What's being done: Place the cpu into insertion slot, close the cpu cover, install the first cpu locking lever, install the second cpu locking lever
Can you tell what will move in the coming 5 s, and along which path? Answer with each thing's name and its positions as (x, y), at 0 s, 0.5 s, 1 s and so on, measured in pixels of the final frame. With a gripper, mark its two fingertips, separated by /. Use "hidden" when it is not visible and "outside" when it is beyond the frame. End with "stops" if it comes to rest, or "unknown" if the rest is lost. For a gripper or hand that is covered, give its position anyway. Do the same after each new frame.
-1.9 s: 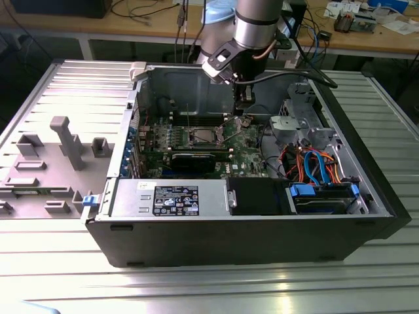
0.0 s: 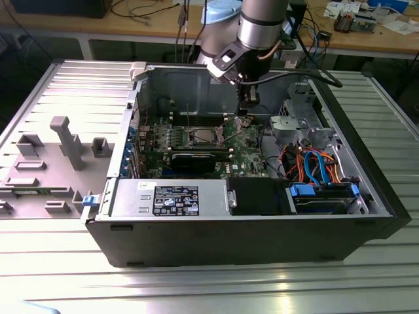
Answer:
gripper: (241, 114)/(241, 114) (243, 114)/(243, 114) (245, 115)/(245, 114) (245, 115)/(245, 114) (247, 115)/(247, 115) (249, 119)/(249, 119) (248, 123)/(248, 123) (248, 125)/(248, 124) (245, 124)/(245, 124) (243, 124)/(243, 124) (242, 124)/(242, 124)

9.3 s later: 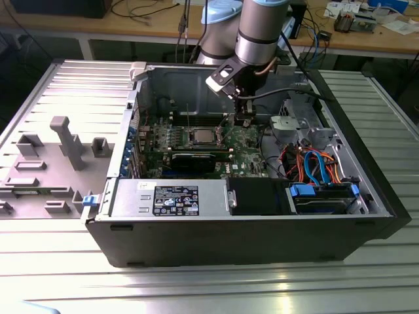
gripper: (238, 124)/(238, 124) (237, 124)/(237, 124) (236, 124)/(236, 124) (235, 124)/(235, 124) (234, 125)/(234, 124) (232, 125)/(232, 124) (232, 124)/(232, 124) stops

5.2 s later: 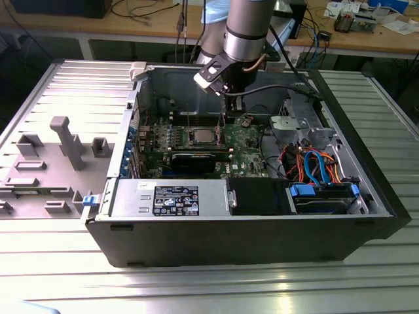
metal CPU socket cover: (220, 125) (216, 127) (212, 129) (209, 131) (205, 134) stops
gripper: (228, 122)/(228, 122) (227, 122)/(227, 122) (225, 122)/(225, 122) (219, 124)/(219, 124) (213, 126)/(213, 126) (204, 127)/(204, 127) (197, 129)/(197, 129) (196, 132)/(196, 132) stops

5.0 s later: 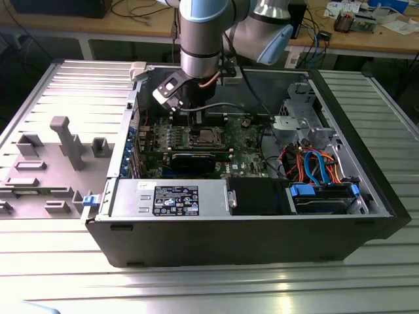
gripper: (195, 134)/(195, 134) (201, 134)/(201, 134) (206, 134)/(206, 134) (206, 134)/(206, 134) (206, 134)/(206, 134) (206, 134)/(206, 134) (206, 131)/(206, 130) (207, 125)/(207, 125) (207, 119)/(207, 119) stops

